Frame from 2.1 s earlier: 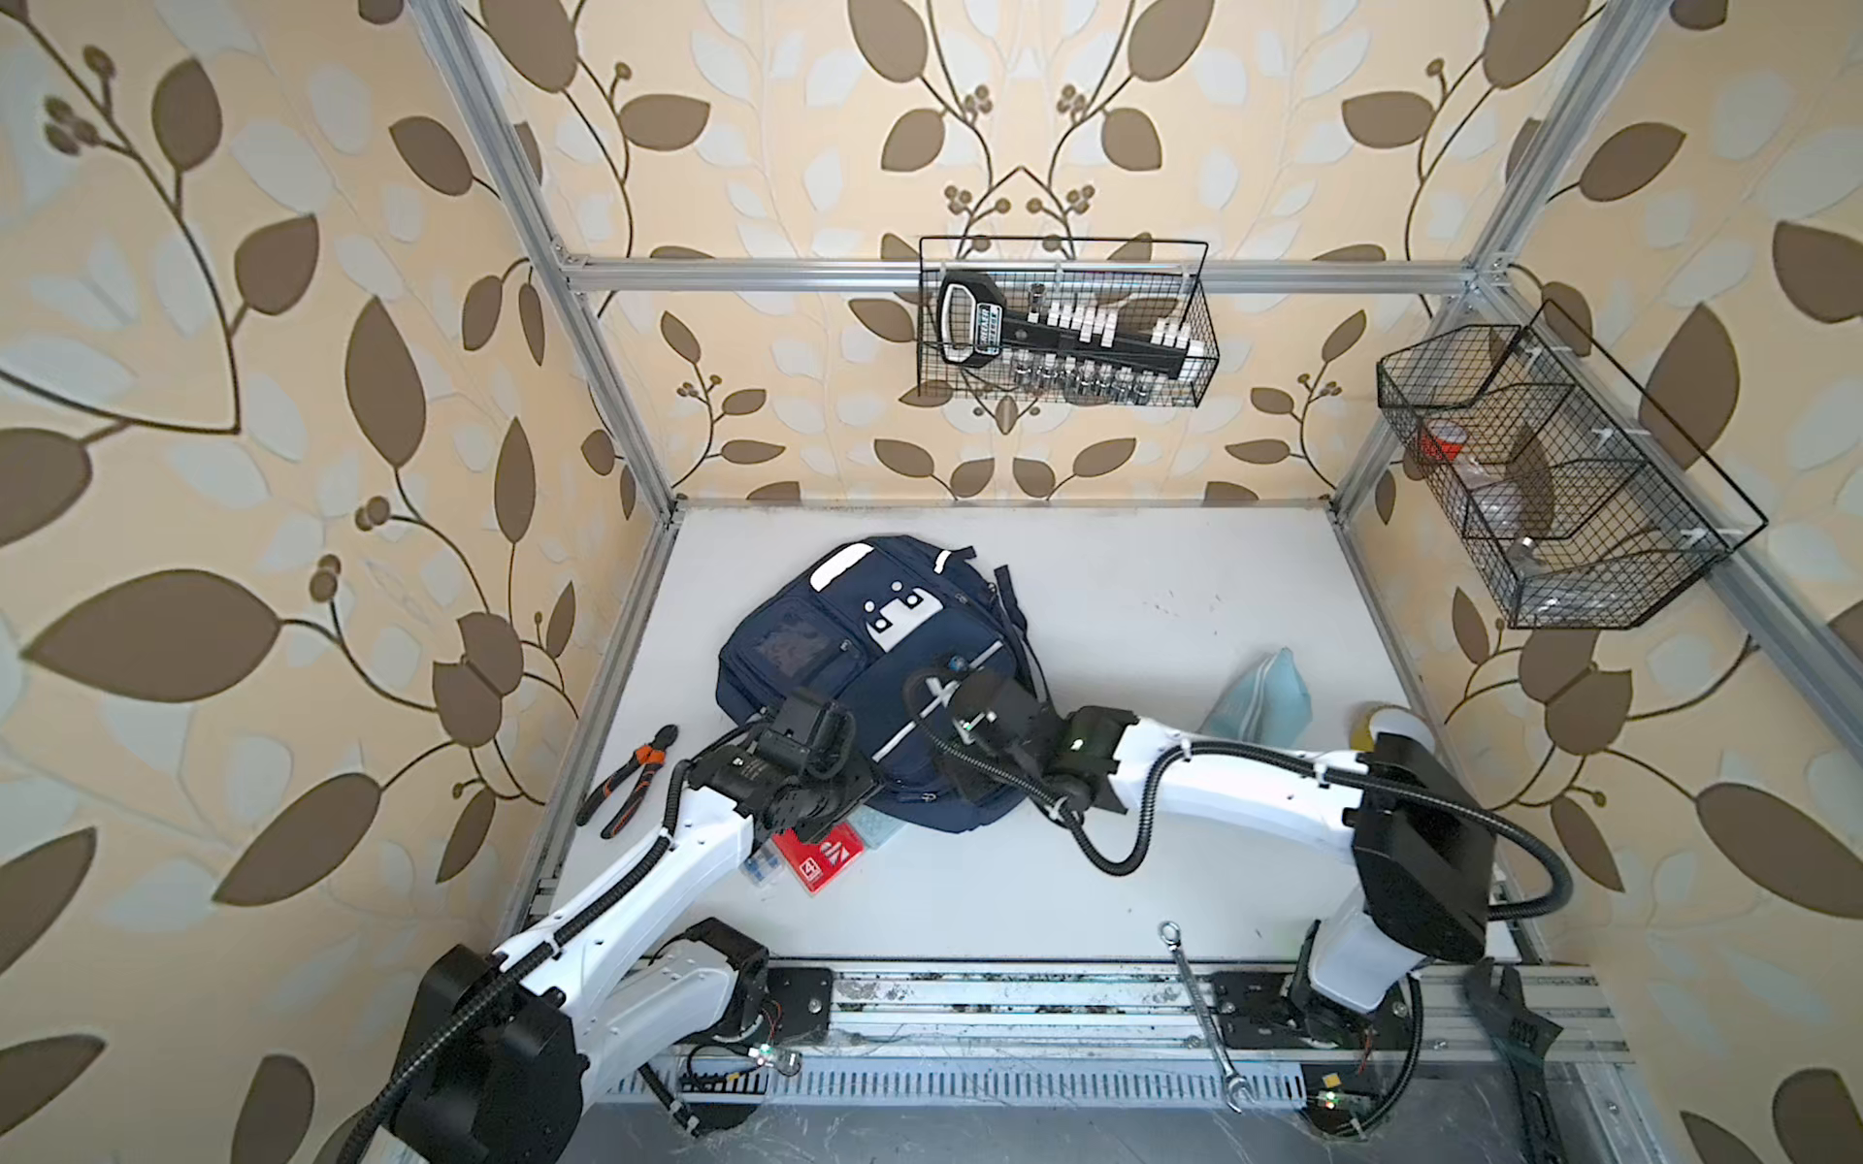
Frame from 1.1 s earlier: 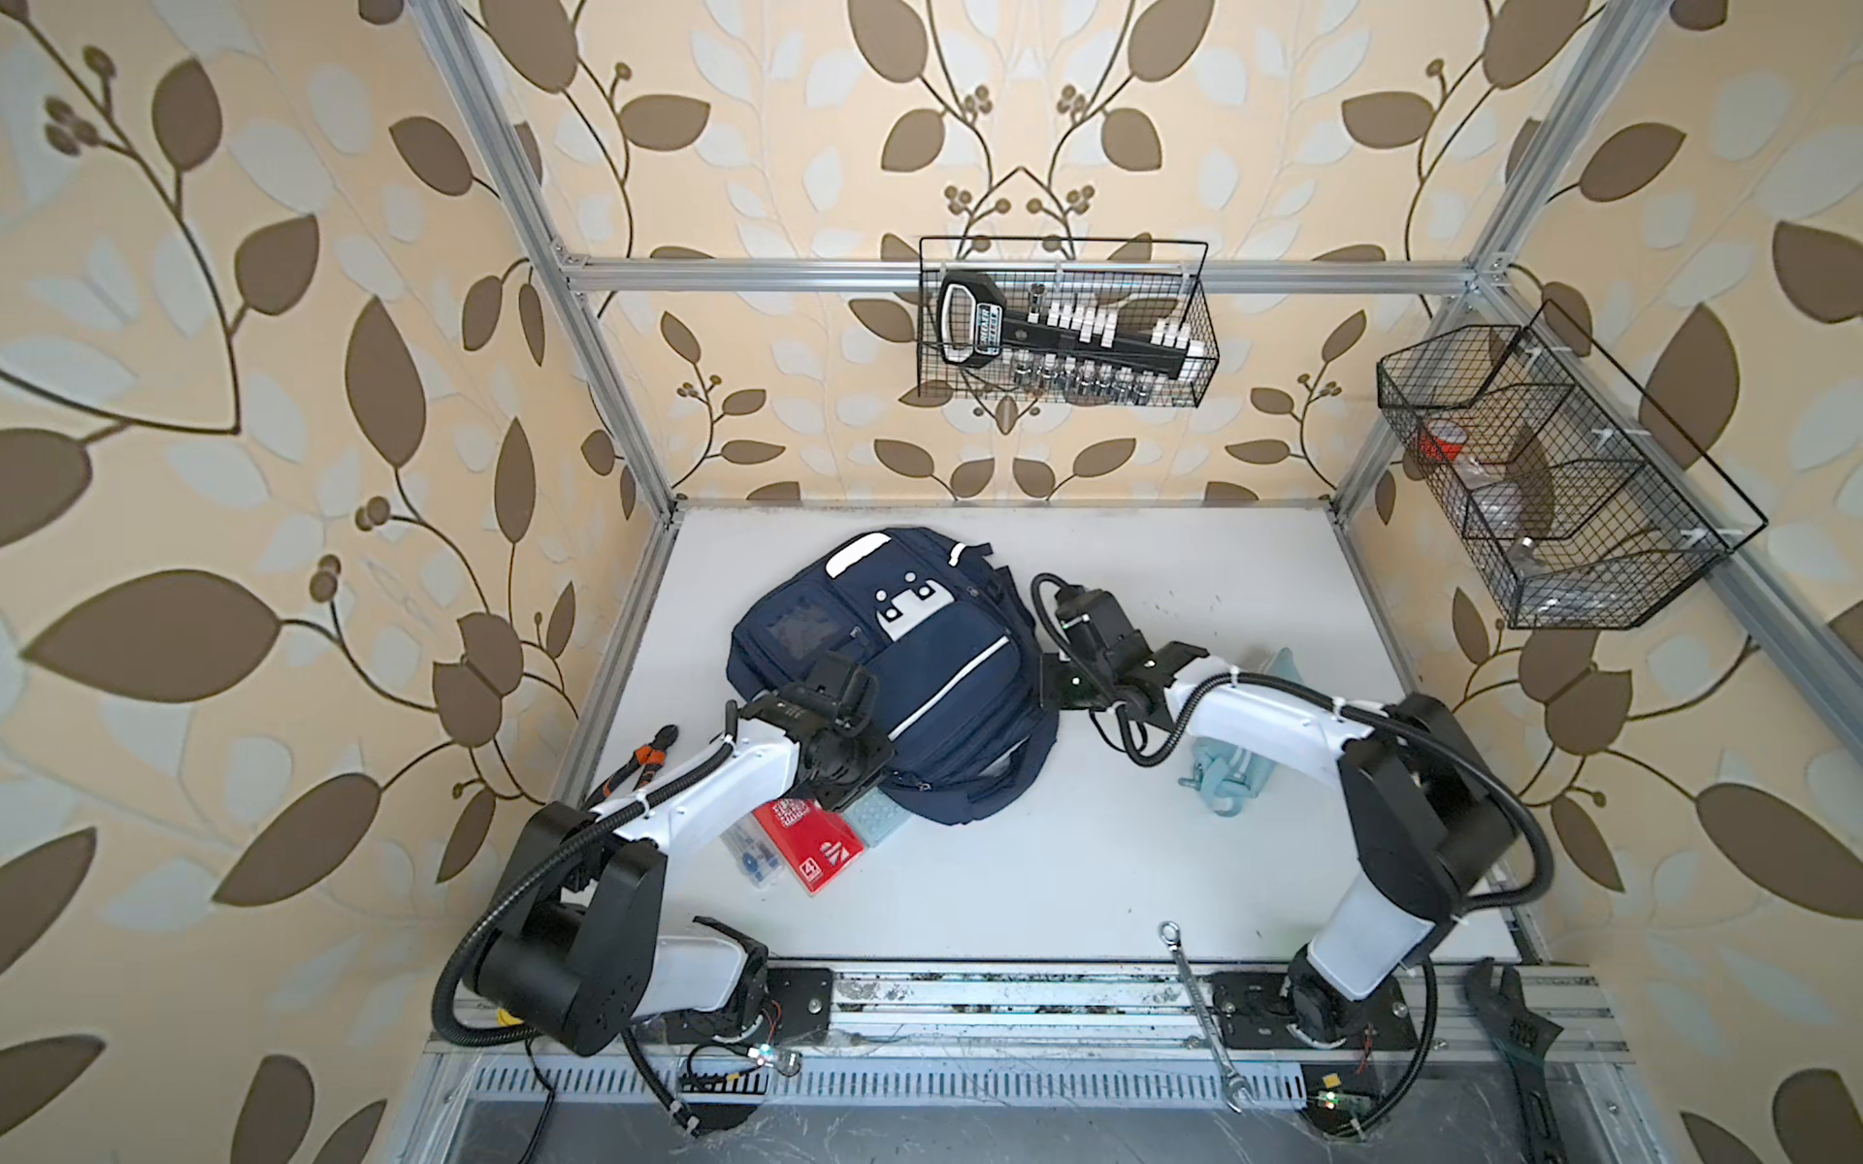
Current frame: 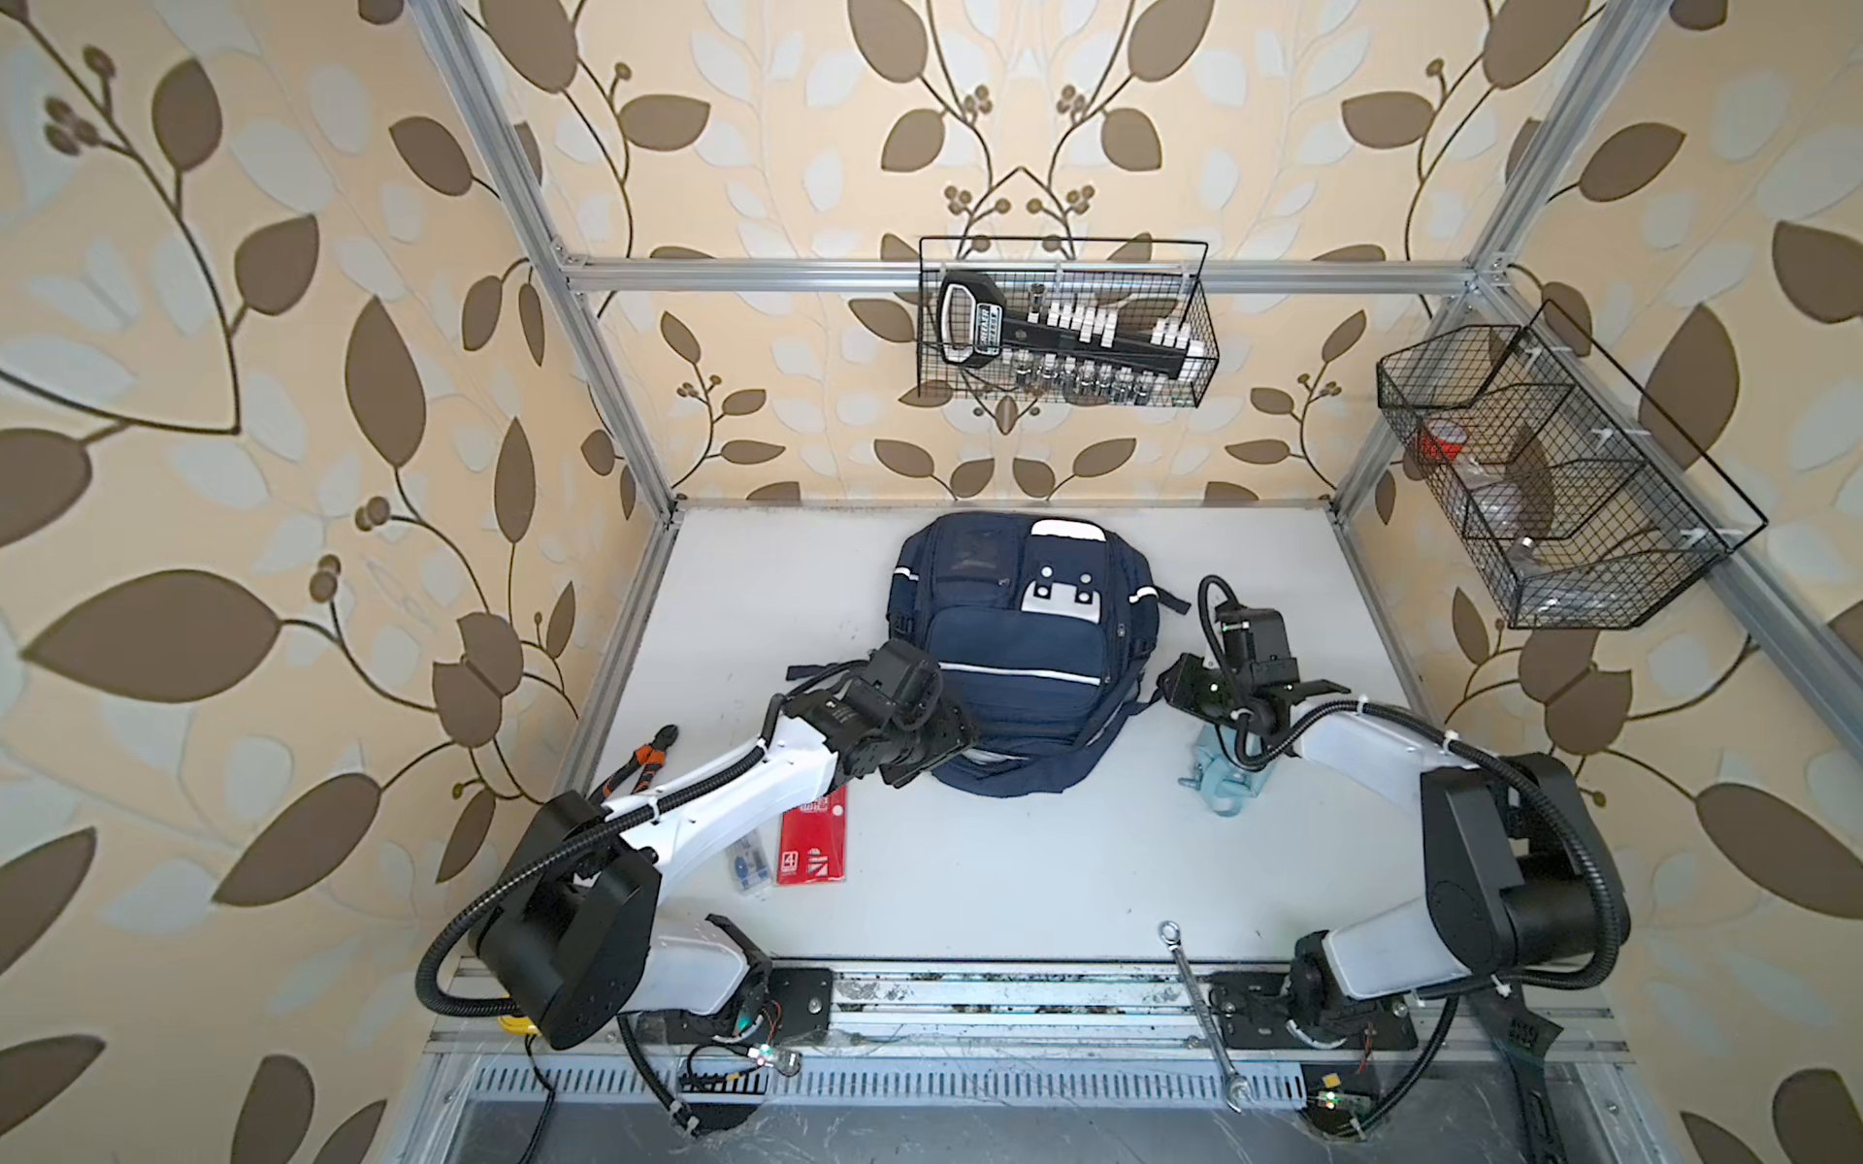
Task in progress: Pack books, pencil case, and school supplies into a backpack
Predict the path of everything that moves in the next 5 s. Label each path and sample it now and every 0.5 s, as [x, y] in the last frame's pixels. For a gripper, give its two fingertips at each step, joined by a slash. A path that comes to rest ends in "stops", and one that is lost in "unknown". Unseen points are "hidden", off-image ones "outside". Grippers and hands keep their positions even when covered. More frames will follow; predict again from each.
navy blue backpack: [1019, 652] [1019, 651] [1017, 641] [1006, 616] [1000, 609] [991, 604] [985, 600] [976, 594] [973, 594] [994, 608] [1007, 631]
robot's left gripper: [933, 756]/[977, 732] [939, 809]/[995, 775] [961, 740]/[963, 738] [944, 666]/[946, 665] [935, 667]/[938, 665] [923, 651]/[926, 650] [918, 645]/[921, 643] [909, 630]/[912, 628] [905, 626]/[908, 624] [908, 629]/[911, 628] [917, 703]/[944, 681]
robot's right gripper: [1159, 679]/[1176, 687] [1149, 691]/[1173, 699] [1151, 687]/[1186, 697] [1110, 674]/[1132, 674] [1092, 665]/[1110, 665] [1095, 667]/[1113, 668] [1086, 667]/[1106, 668] [1072, 661]/[1088, 661] [1066, 642]/[1076, 640] [1078, 657]/[1080, 656] [1092, 727]/[1095, 727]

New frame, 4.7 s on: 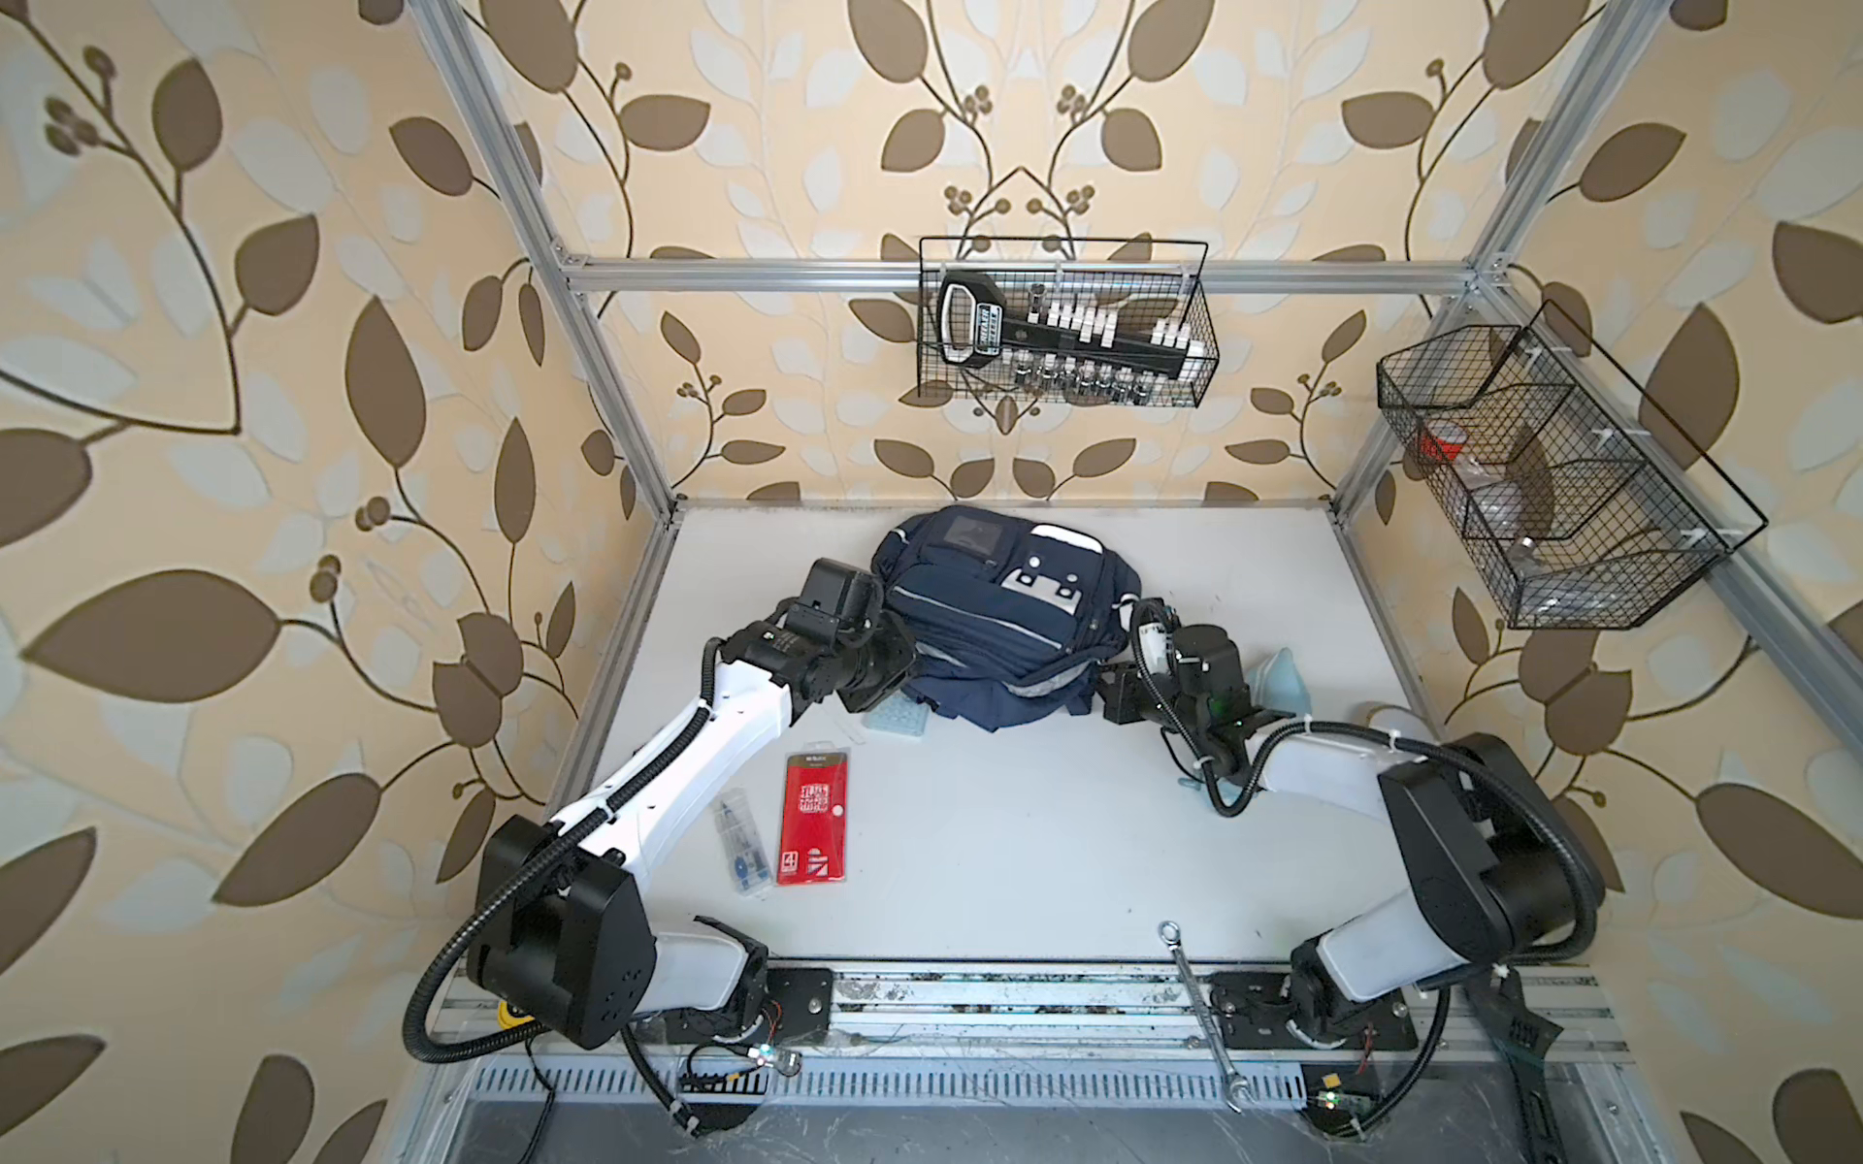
navy blue backpack: [1004, 614] [1009, 643] [1013, 650] [1020, 654] [1033, 653] stops
robot's left gripper: [918, 665]/[920, 663] [890, 636]/[928, 617] [1027, 649]/[1073, 647] [1060, 644]/[1119, 658] [1063, 667]/[1100, 678] [1058, 678]/[1100, 678] [920, 669]/[974, 662] [946, 822]/[999, 821] [996, 805]/[1049, 808] [1012, 768]/[1042, 769] [1033, 768]/[1034, 768]
robot's right gripper: [1086, 674]/[1089, 674] [1094, 734]/[1097, 734] [1096, 731]/[1099, 731] [1101, 730]/[1104, 730] [1076, 763]/[1079, 763] [1024, 797]/[1028, 796] [1069, 760]/[1113, 764] [1062, 752]/[1095, 776] [1053, 743]/[1054, 744] stops

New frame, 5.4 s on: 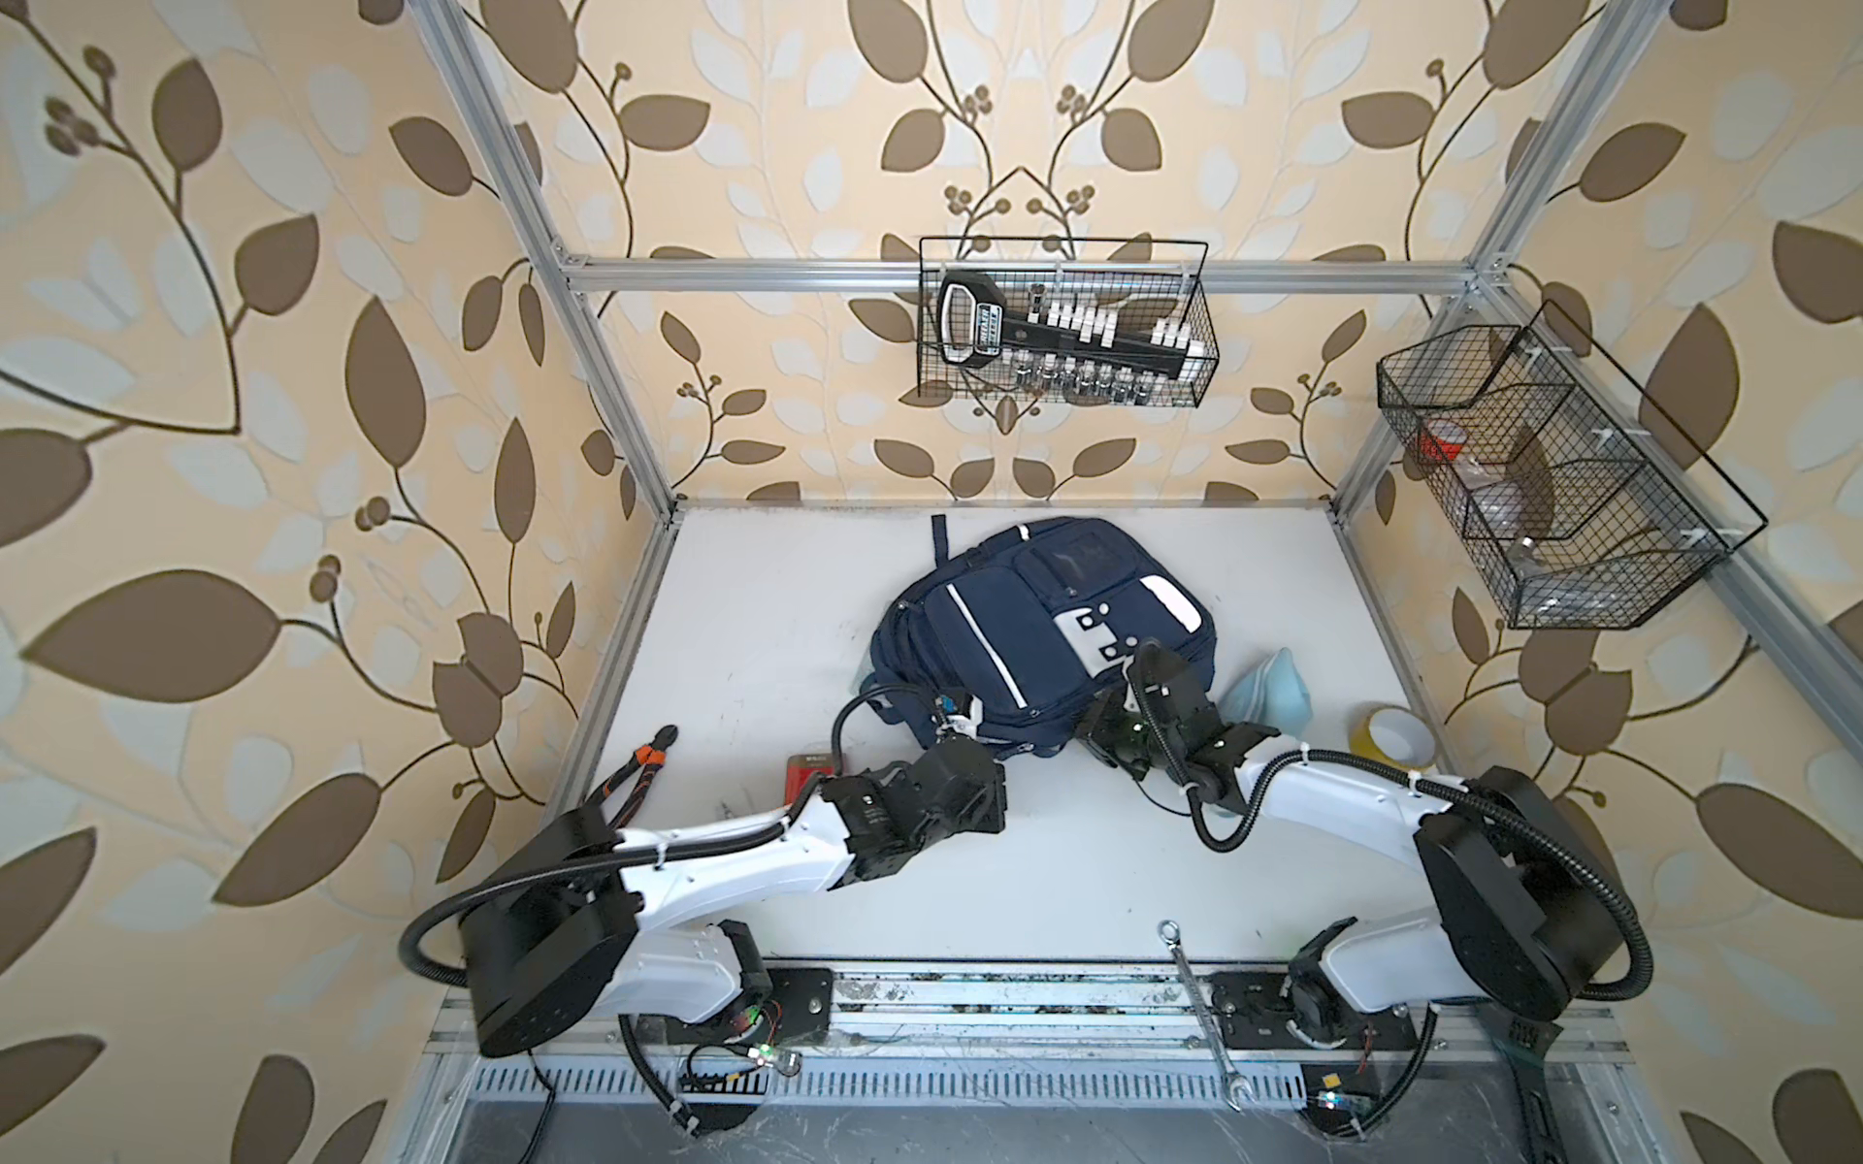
navy blue backpack: [1042, 637] [1051, 631] [1051, 631] [1051, 631] [1049, 632] [1043, 636] [1043, 644] [1051, 652] [1062, 654] [1082, 662] [1072, 684]
robot's left gripper: [996, 780]/[997, 780] [979, 796]/[1009, 798] [1038, 777]/[1083, 788] [1053, 751]/[1075, 755] [1049, 751]/[1052, 751] [992, 758]/[995, 759] [1032, 774]/[1035, 776] [1046, 777]/[1049, 778] [1006, 766]/[1009, 767] [947, 744]/[950, 744] [982, 782]/[985, 783]
robot's right gripper: [1071, 725]/[1072, 726] [1093, 716]/[1094, 718] [1093, 715]/[1095, 716] [1095, 714]/[1096, 716] [1098, 712]/[1099, 714] [1100, 697]/[1120, 715] [1090, 725]/[1114, 759] [1067, 742]/[1072, 750] [1133, 724]/[1134, 726] [1157, 738]/[1159, 739] [1060, 757]/[1091, 792]

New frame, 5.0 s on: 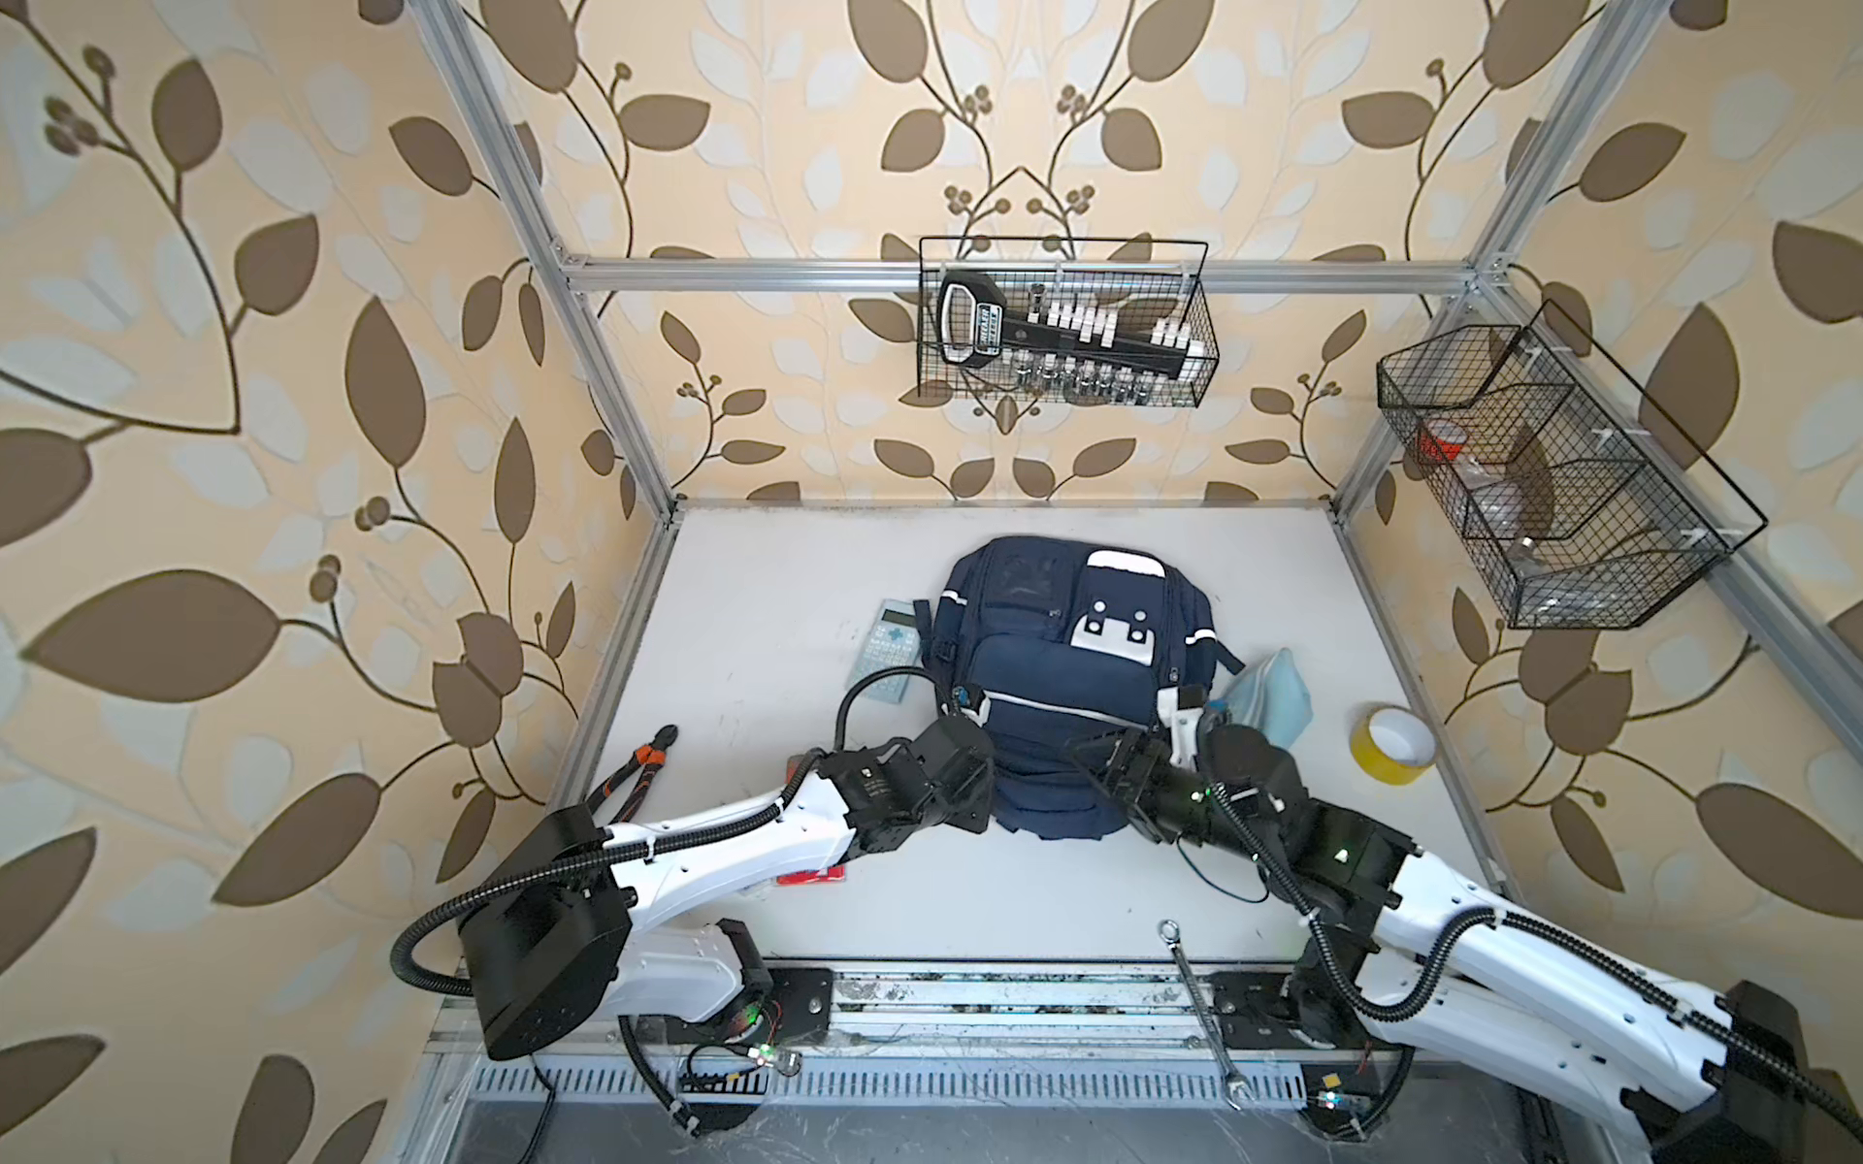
navy blue backpack: [1071, 684] [1077, 693] [1070, 688] [1061, 684] [1025, 673] [1022, 672] [1022, 672] [1022, 672] [1008, 668] stops
robot's left gripper: [978, 780]/[981, 781] [1004, 795]/[1007, 797] [959, 776]/[963, 776] [944, 765]/[947, 765] [883, 771]/[925, 769] [931, 697]/[983, 698] [960, 718]/[1008, 726] [970, 730]/[1018, 744] [982, 711]/[1040, 742] [1007, 690]/[1043, 721] [1021, 700]/[1022, 702]
robot's right gripper: [1066, 748]/[1096, 782] [1080, 762]/[1101, 799] [1109, 778]/[1110, 780] [1110, 779]/[1111, 781] [1109, 702]/[1154, 729] [1154, 673]/[1168, 682] [1103, 694]/[1125, 705] [1098, 703]/[1124, 713] [1094, 676]/[1097, 678] [1090, 664]/[1093, 667] [1129, 582]/[1158, 599]

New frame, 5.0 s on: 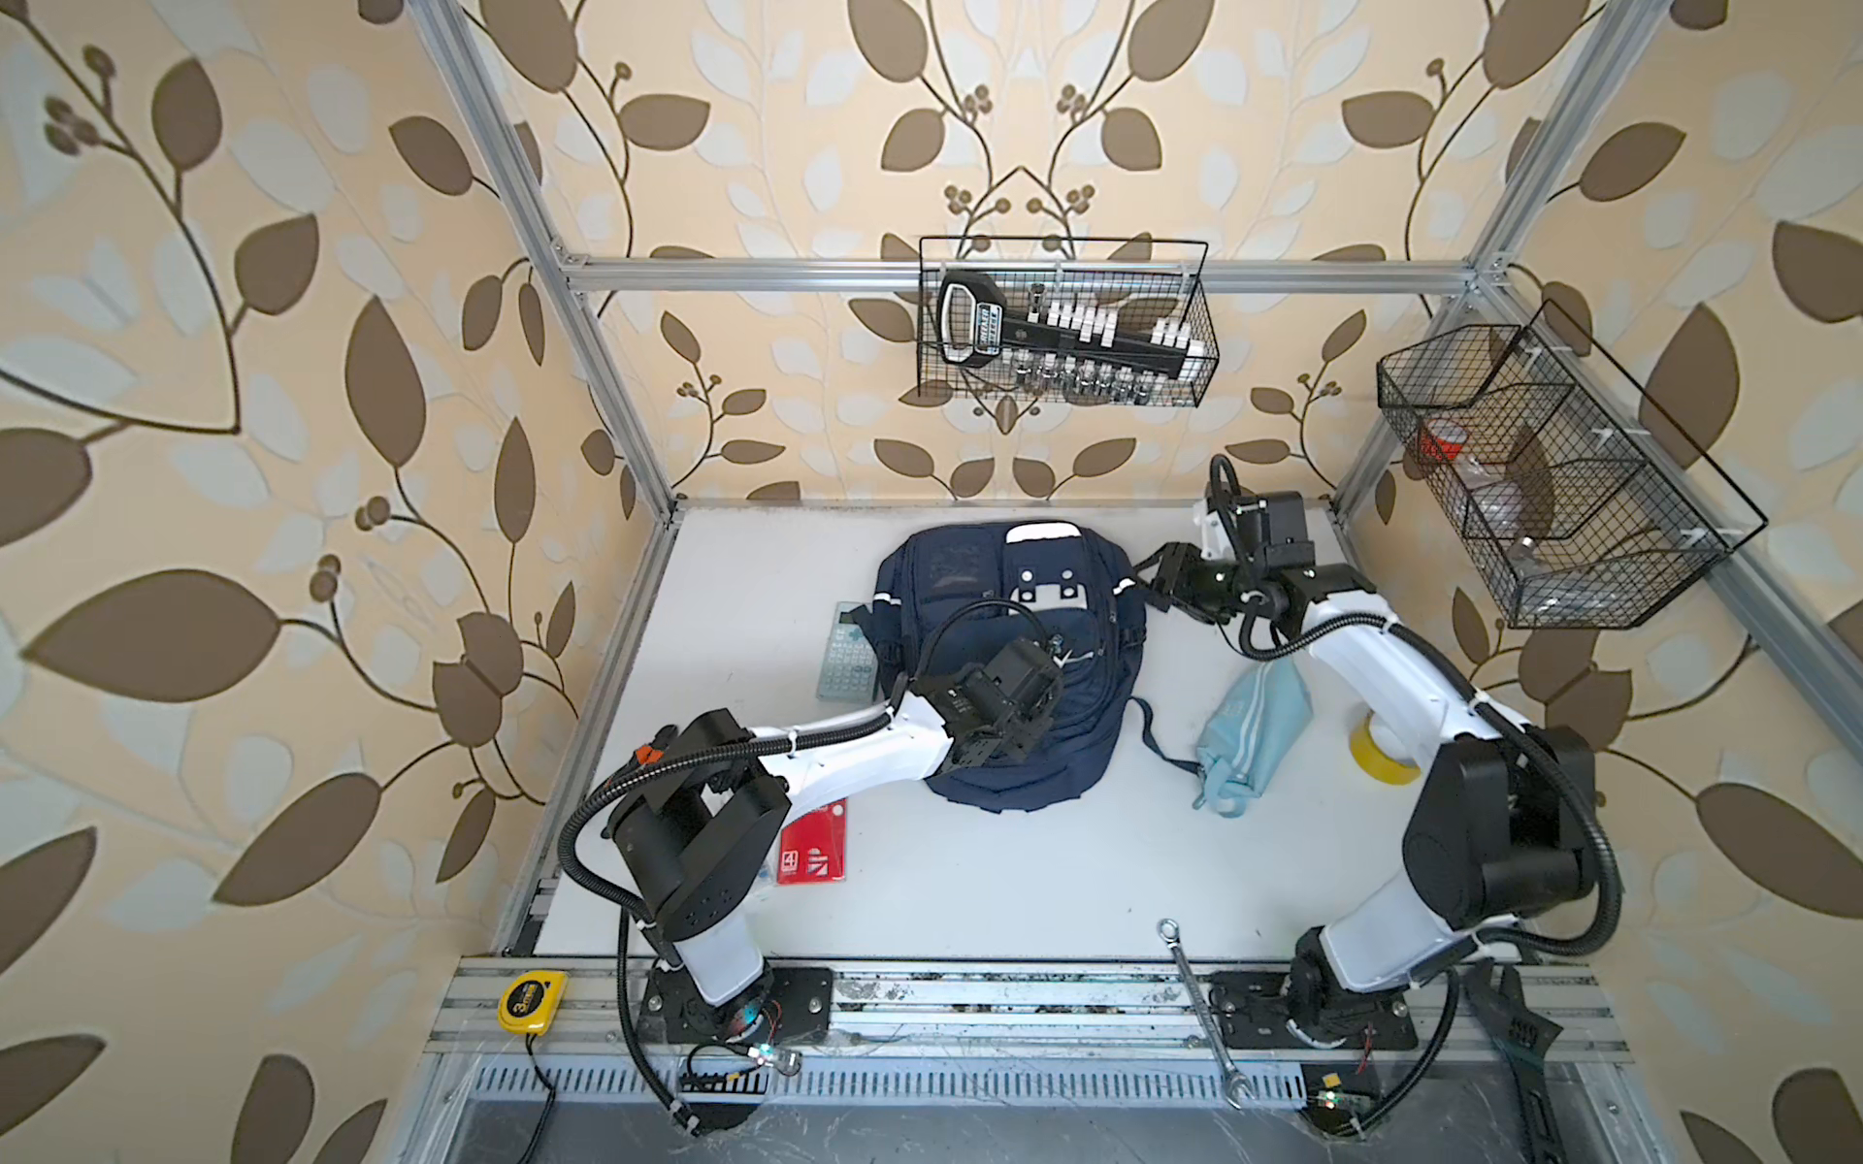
navy blue backpack: [1007, 663] [1007, 663] [1007, 663] [1011, 664] [1028, 665] [1046, 666] [1059, 667] [1048, 669] [1025, 666] [1029, 672] [1038, 675]
robot's right gripper: [1130, 575]/[1158, 591] [1102, 610]/[1122, 620] [1101, 600]/[1117, 606] [1105, 601]/[1110, 602] [1130, 605]/[1134, 605] [1149, 649]/[1153, 650] [1091, 737]/[1094, 737] [1042, 717]/[1045, 716] [1019, 740]/[1022, 739] [1045, 727]/[1048, 726] [989, 749]/[1003, 744]

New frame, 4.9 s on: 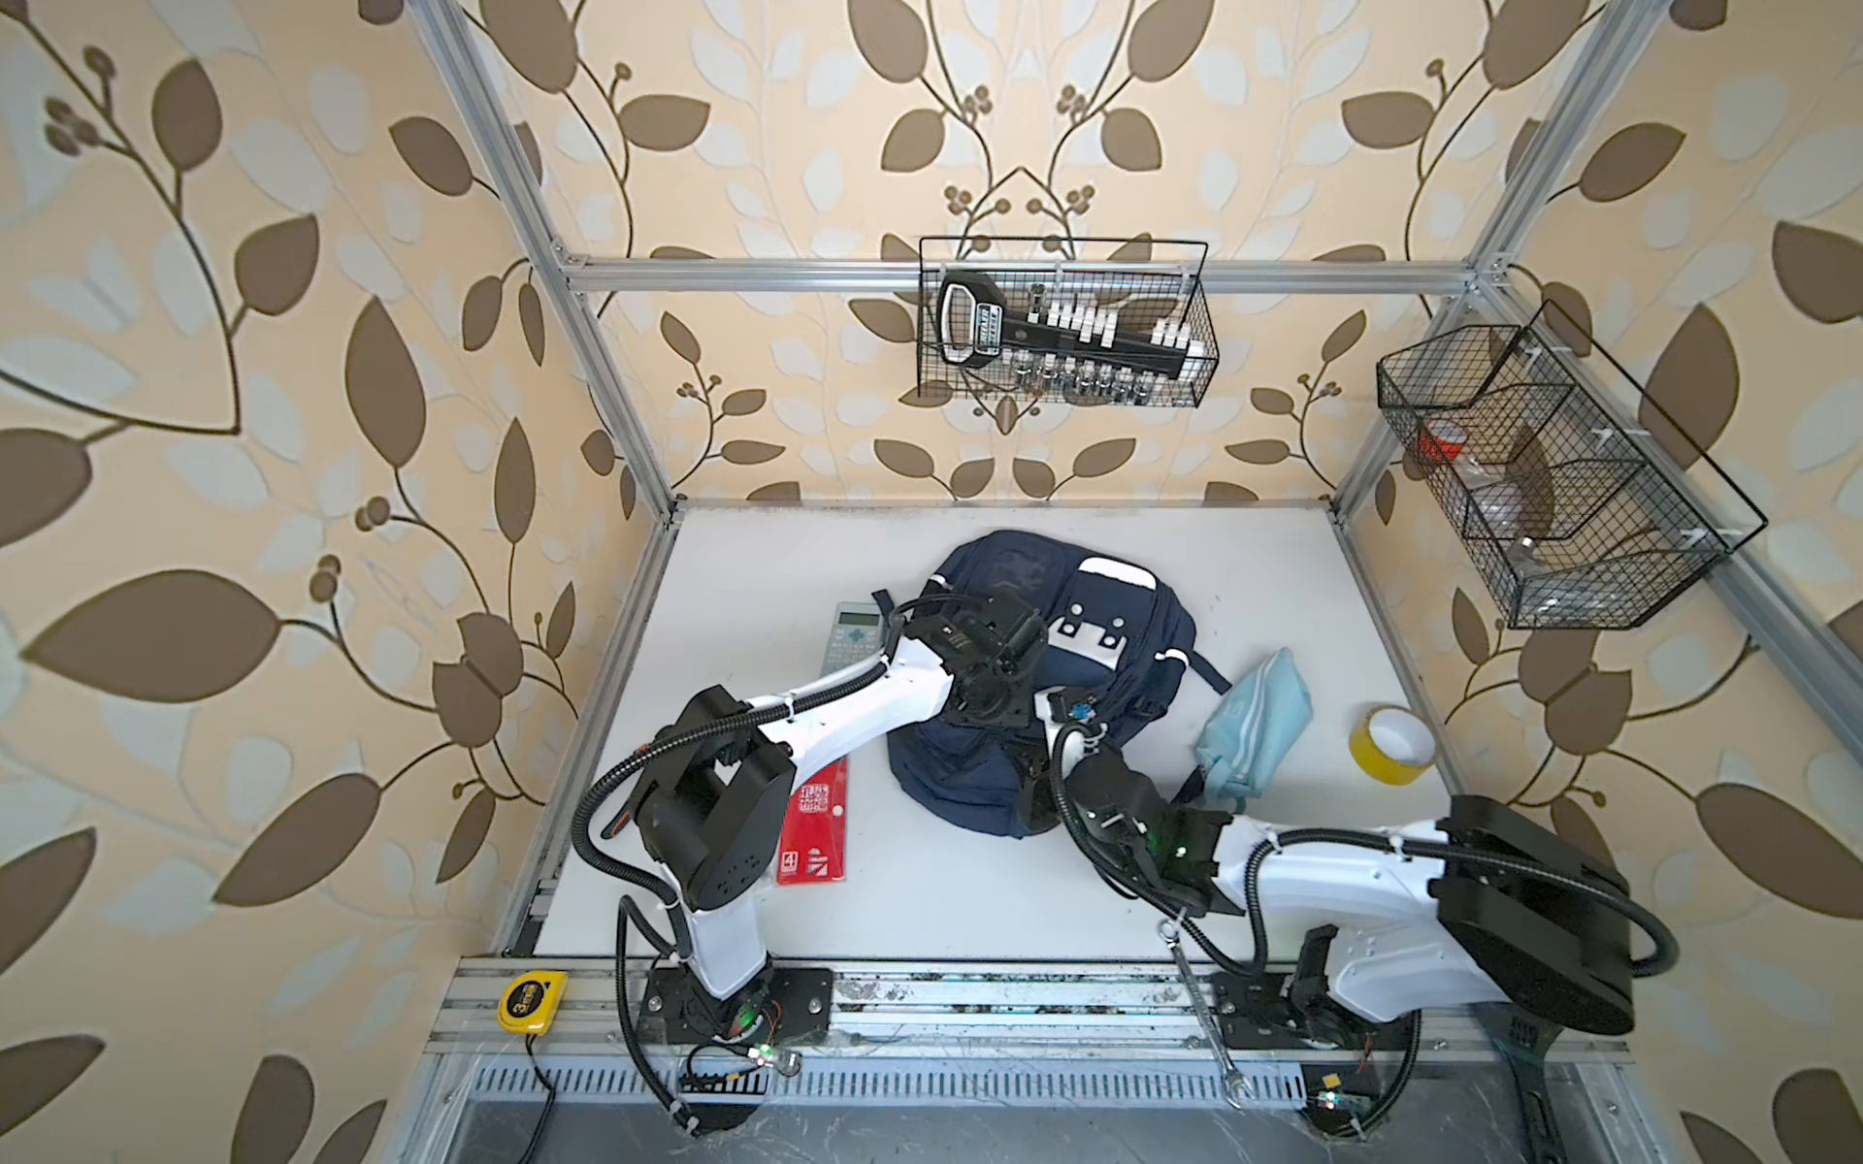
navy blue backpack: [1036, 678] [1044, 662] [1044, 650] [1034, 638] [1028, 637] [1028, 638] stops
robot's left gripper: [1006, 709]/[1009, 710] [1019, 645]/[1049, 646] [1012, 713]/[1047, 720] [1029, 740]/[1066, 749] [1014, 686]/[1059, 691] [1053, 697]/[1060, 697] [1017, 712]/[1019, 712] [967, 726]/[969, 726] [954, 694]/[1014, 706] [970, 673]/[1020, 698] [960, 664]/[1016, 698]
robot's right gripper: [1004, 750]/[1008, 749] [1090, 666]/[1133, 669] [1099, 694]/[1128, 710] [1091, 694]/[1093, 696] [1087, 651]/[1089, 652] [1083, 652]/[1085, 653] [1082, 657]/[1084, 658] [1084, 660]/[1086, 661] [1084, 662]/[1097, 670] [1075, 669]/[1100, 682] [1065, 657]/[1068, 658]

